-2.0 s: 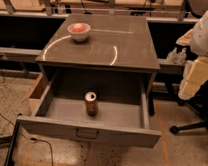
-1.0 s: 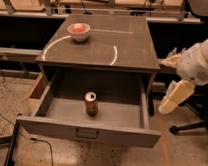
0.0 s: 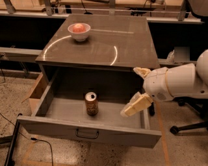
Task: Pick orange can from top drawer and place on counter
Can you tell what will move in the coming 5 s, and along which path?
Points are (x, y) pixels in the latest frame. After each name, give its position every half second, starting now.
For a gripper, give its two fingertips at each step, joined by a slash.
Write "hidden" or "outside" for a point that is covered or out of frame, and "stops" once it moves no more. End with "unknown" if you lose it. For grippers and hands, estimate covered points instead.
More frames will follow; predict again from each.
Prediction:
orange soda can: (91, 103) (91, 103) (91, 103) (91, 103) (91, 103) (91, 103) (91, 103) (91, 104) (91, 104) (95, 100) (103, 89)
white gripper with yellow fingers: (122, 114)/(134, 69) (120, 114)/(133, 70) (114, 114)/(129, 74) (109, 115)/(123, 78) (104, 116)/(117, 81) (99, 116)/(111, 83) (95, 116)/(106, 84) (89, 114)/(99, 87) (83, 109)/(90, 93) (86, 104)/(93, 89) (94, 91)/(101, 78)

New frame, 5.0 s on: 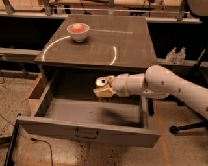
orange soda can: (103, 89) (106, 83) (109, 77) (109, 63) (112, 53) (114, 46) (115, 40) (115, 40) stops
white gripper with yellow fingers: (94, 91)/(101, 78) (97, 84)/(104, 72) (99, 77)/(107, 65) (99, 63)/(107, 50) (101, 51)/(110, 40) (103, 45)/(112, 35) (105, 38)/(114, 29) (105, 37)/(113, 29) (105, 36)/(113, 29) (107, 38)/(123, 27) (109, 41)/(134, 25)

